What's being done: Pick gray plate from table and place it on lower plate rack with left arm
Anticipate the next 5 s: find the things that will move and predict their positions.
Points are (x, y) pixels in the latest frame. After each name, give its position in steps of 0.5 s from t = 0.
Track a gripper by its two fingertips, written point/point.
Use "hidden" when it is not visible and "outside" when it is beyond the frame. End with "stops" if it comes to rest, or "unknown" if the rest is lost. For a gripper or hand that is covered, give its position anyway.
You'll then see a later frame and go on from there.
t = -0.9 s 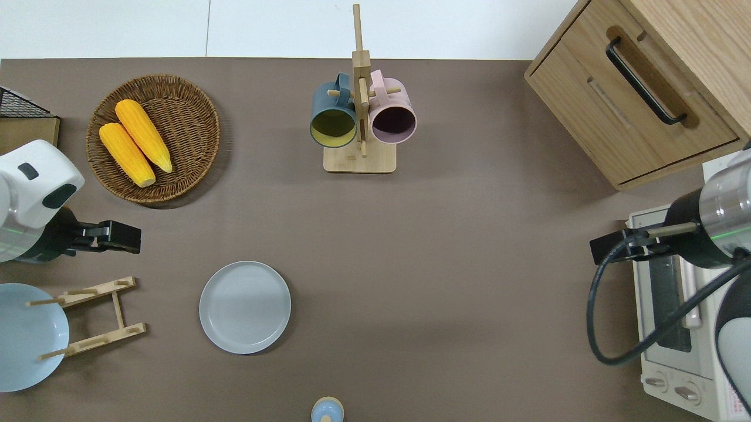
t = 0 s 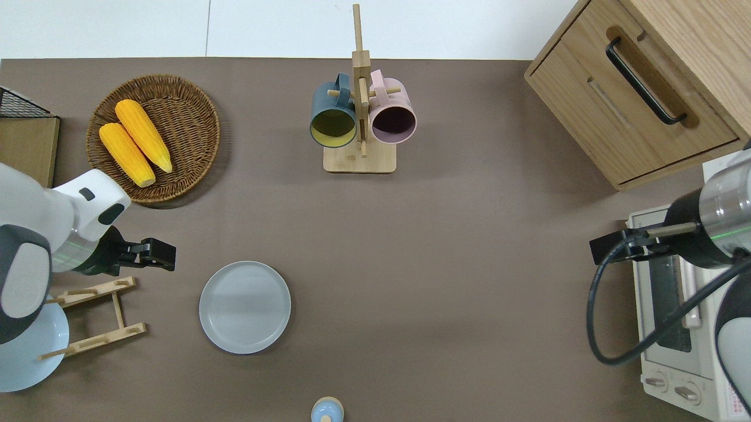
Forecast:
gray plate: (245, 307) (245, 307) (245, 307) (245, 307) (242, 302) (238, 289) (187, 288) (121, 300) (85, 308) (79, 308) (75, 307)
robot's left gripper: (169, 266)/(117, 271) (198, 277)/(153, 284) (211, 304)/(169, 311) (213, 307)/(188, 313) (203, 308)/(201, 309) (191, 290)/(190, 290) (131, 293)/(130, 293) (49, 316)/(47, 317) outside (17, 322)/(15, 323) (36, 322)/(34, 322)

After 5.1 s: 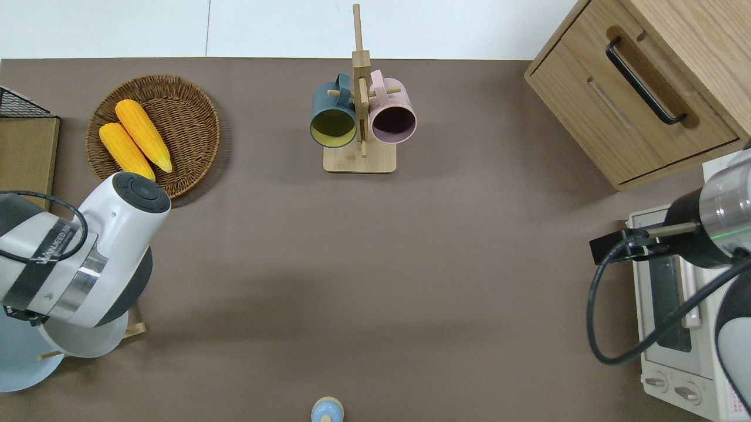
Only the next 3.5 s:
robot's left gripper: (36, 322)/(35, 322) (37, 322)/(35, 322) (57, 316)/(19, 327) (83, 304)/(21, 323) (135, 261)/(76, 288) (150, 260)/(85, 274) (133, 256)/(71, 259) (130, 256)/(67, 259)

